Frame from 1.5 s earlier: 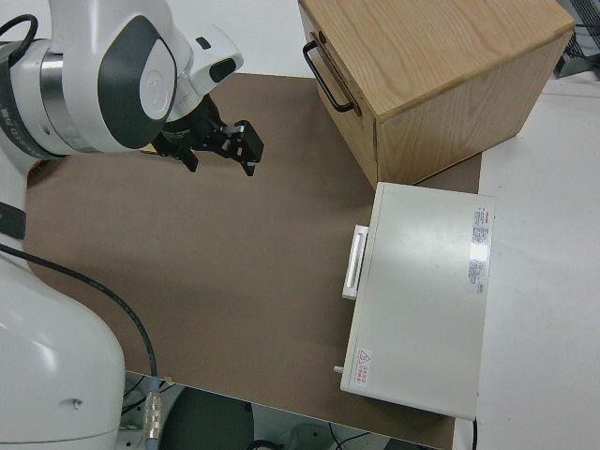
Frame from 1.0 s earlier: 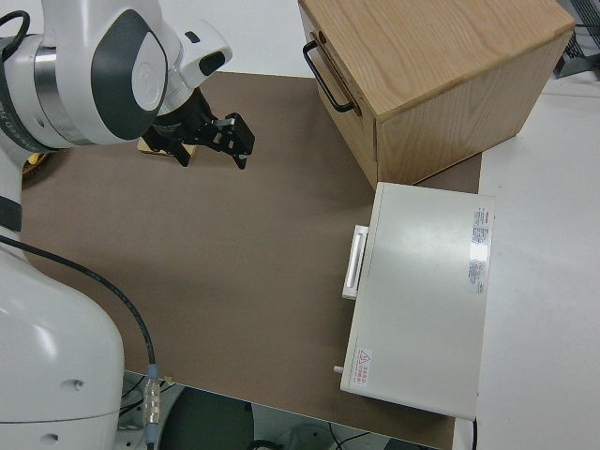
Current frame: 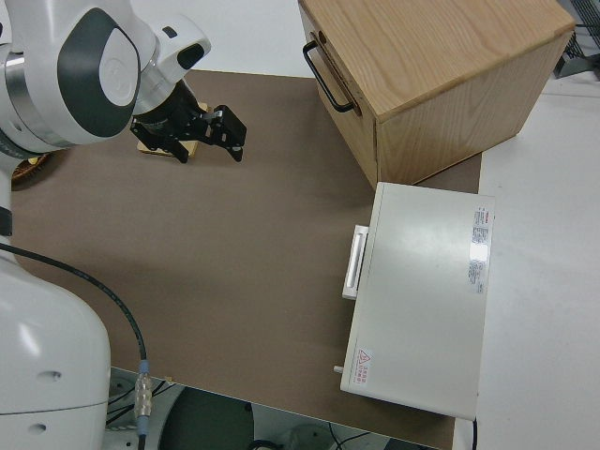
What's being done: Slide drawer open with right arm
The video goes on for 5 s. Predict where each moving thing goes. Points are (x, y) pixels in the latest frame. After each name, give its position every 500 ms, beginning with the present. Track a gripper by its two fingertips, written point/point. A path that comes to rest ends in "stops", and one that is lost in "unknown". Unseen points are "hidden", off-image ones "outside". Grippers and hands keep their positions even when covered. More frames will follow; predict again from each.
robot's right gripper: (240, 158)/(189, 159) (235, 154)/(189, 163) (234, 152)/(196, 169) (233, 138)/(202, 164) (229, 122)/(213, 156) (226, 109)/(225, 147) (222, 96)/(229, 134) (242, 84)/(251, 120) (259, 71)/(270, 108) (270, 64)/(283, 101) (295, 57)/(306, 93)

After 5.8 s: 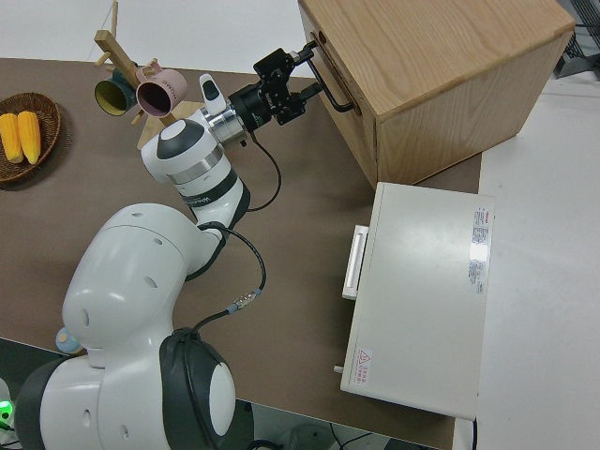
wooden drawer with black handle: (401, 53) (401, 53) (401, 53) (388, 59) (363, 70) (336, 82) (311, 94) (297, 101) (287, 107) (277, 112) (277, 112)
small green carton: hidden hidden hidden (366, 89) (343, 99) (317, 111) (291, 124) (277, 132) (267, 137) (258, 143) (257, 143)
robot's right gripper: (313, 52)/(321, 85) (320, 51)/(324, 70) (322, 61)/(324, 68) (312, 67)/(313, 73) (281, 82)/(283, 87) (257, 94)/(259, 99) (229, 108)/(231, 114) (210, 119)/(213, 124) (197, 127)/(199, 132) (194, 130)/(196, 136) (187, 124)/(192, 138)

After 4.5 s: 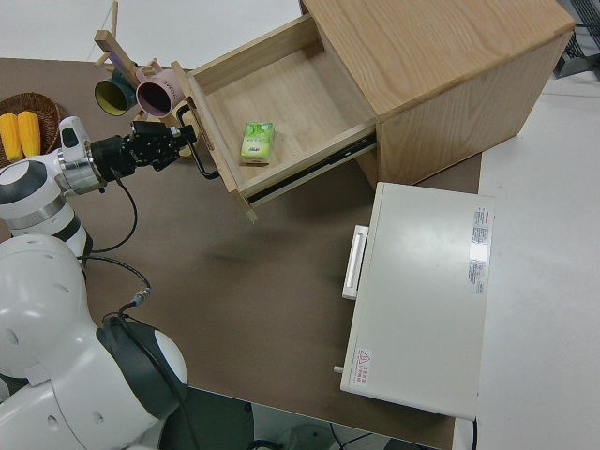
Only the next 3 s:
robot's right gripper: (194, 130)/(196, 136) (186, 123)/(192, 138) (170, 118)/(182, 143) (150, 129)/(162, 155) (155, 136)/(146, 161) (179, 145)/(146, 157) (207, 155)/(159, 150)

